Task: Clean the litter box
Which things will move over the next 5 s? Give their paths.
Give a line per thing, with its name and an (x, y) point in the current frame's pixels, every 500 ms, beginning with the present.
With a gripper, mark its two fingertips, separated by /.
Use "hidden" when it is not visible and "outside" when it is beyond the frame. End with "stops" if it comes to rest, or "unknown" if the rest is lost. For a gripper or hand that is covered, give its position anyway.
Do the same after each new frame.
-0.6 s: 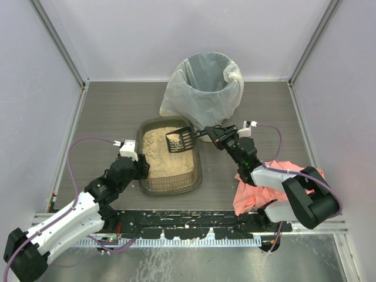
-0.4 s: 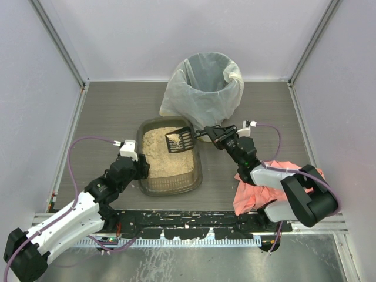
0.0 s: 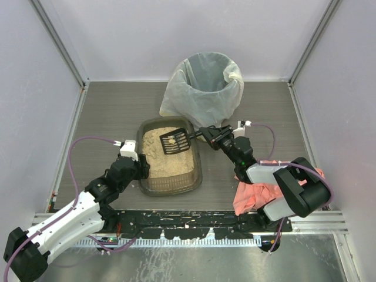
black slotted litter scoop: (182, 139) (182, 129) (183, 119) (193, 89) (210, 70) (219, 58) (208, 58) (201, 56) (210, 52) (197, 103) (186, 144)
small beige litter clump: (172, 141) (172, 131) (172, 121) (181, 89) (199, 72) hidden hidden hidden hidden hidden hidden
robot's left gripper: (137, 164)/(149, 165) (136, 164)/(149, 165) (133, 163)/(150, 164) (128, 160)/(146, 160) stops
robot's right gripper: (200, 129)/(201, 130) (201, 126)/(202, 128) (204, 123)/(204, 124) (219, 80)/(219, 82) (238, 56)/(240, 57) (230, 47)/(233, 47) (210, 57)/(213, 55) (198, 60)/(201, 57) (210, 54)/(214, 53) (215, 70)/(219, 69) (195, 134)/(198, 134)

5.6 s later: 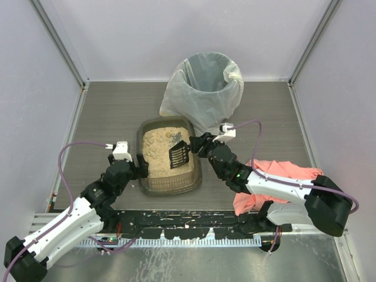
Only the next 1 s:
robot's left gripper: (129, 163)/(147, 163) (124, 163)/(144, 161) (112, 156)/(134, 152)
robot's right gripper: (191, 137)/(200, 138) (206, 139)/(227, 140) (229, 133)/(252, 139)

